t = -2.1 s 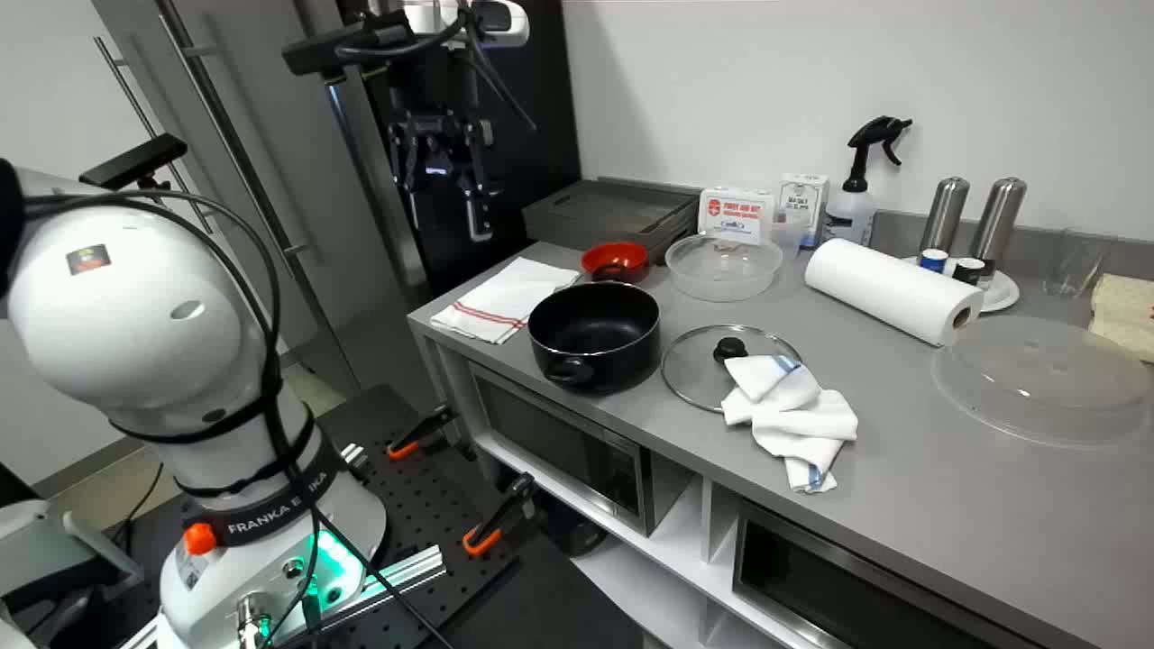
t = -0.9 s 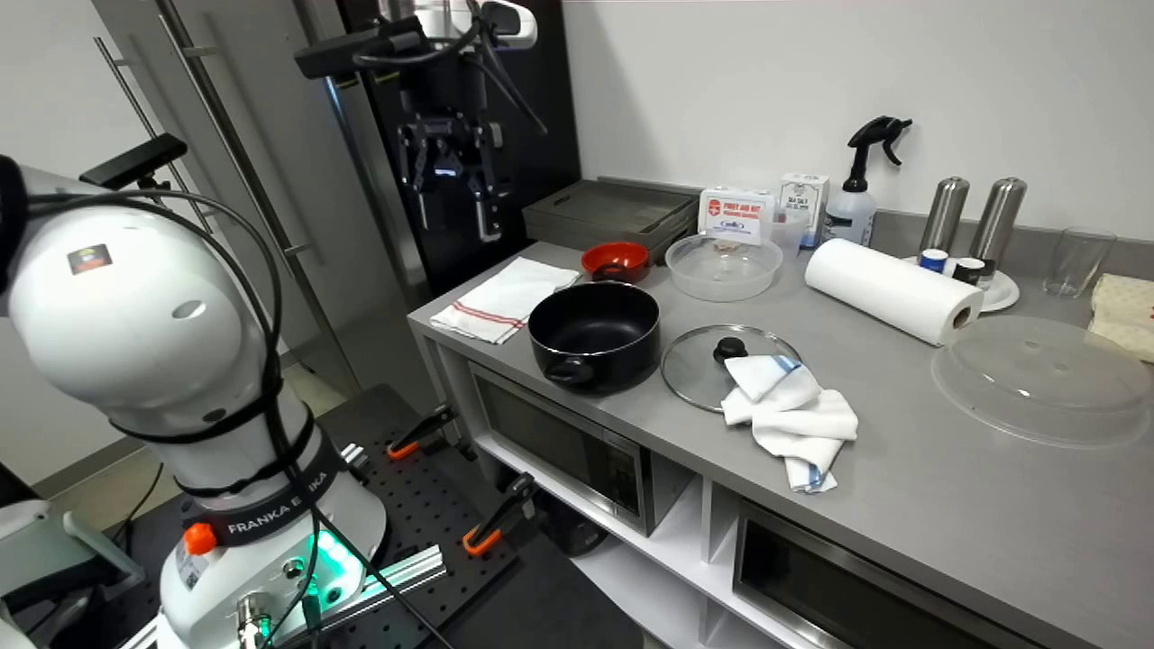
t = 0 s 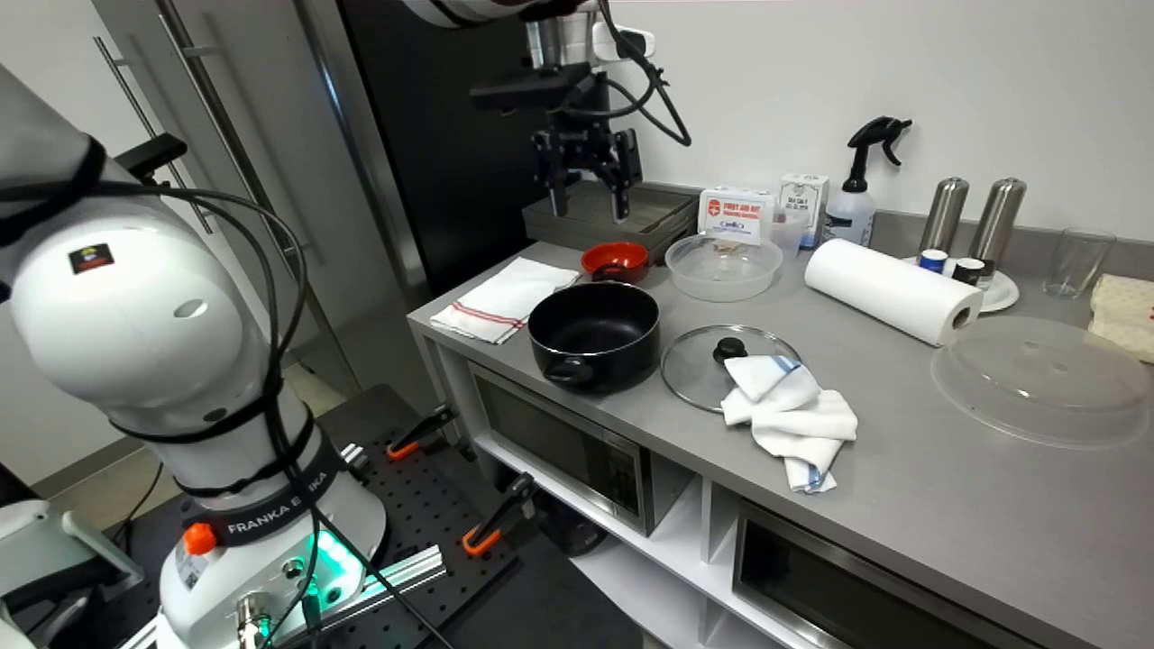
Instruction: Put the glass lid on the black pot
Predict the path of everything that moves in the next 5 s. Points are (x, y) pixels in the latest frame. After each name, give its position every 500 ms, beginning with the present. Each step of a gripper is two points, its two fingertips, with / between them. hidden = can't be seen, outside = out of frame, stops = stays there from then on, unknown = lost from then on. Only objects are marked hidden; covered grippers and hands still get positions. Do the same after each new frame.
glass lid with black knob: (730, 368) (730, 368) (730, 368) (730, 368) (730, 368) (730, 368) (730, 368) (730, 368) (731, 366) (737, 354) (744, 342)
gripper: (622, 221)/(567, 217) (690, 224)/(637, 220) (723, 254)/(675, 242) (746, 285)/(700, 269) (748, 308)/(703, 291) (749, 331)/(706, 312) (755, 340)/(712, 321) (751, 351)/(710, 332) (748, 358)/(717, 344) (747, 356)/(725, 346) (754, 336)/(731, 327)

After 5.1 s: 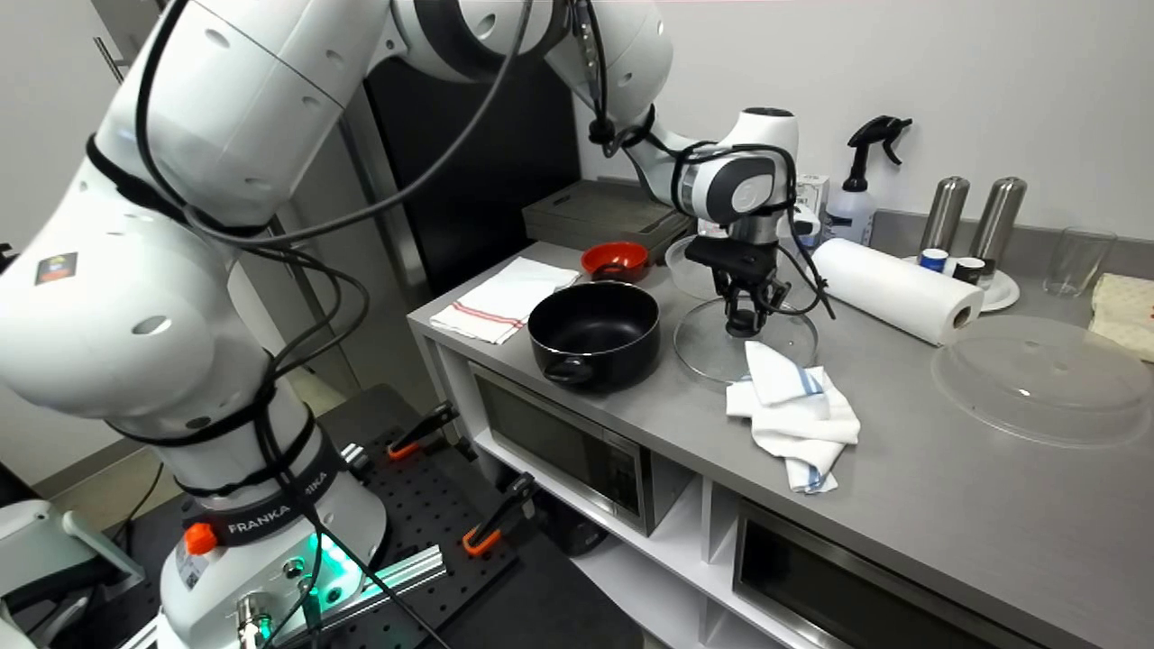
glass lid with black knob: (745, 341) (740, 290) (709, 256) (662, 265) (615, 275) (584, 285) (588, 293) (602, 299) (612, 302) (604, 303) (589, 311)
gripper: (756, 329)/(733, 320) (758, 273)/(732, 267) (719, 239)/(693, 238) (661, 239)/(635, 243) (609, 254)/(582, 259) (592, 261)/(566, 266) (597, 274)/(572, 278) (612, 280)/(588, 283) (625, 285)/(600, 287) (616, 285)/(591, 287) (599, 292)/(574, 294)

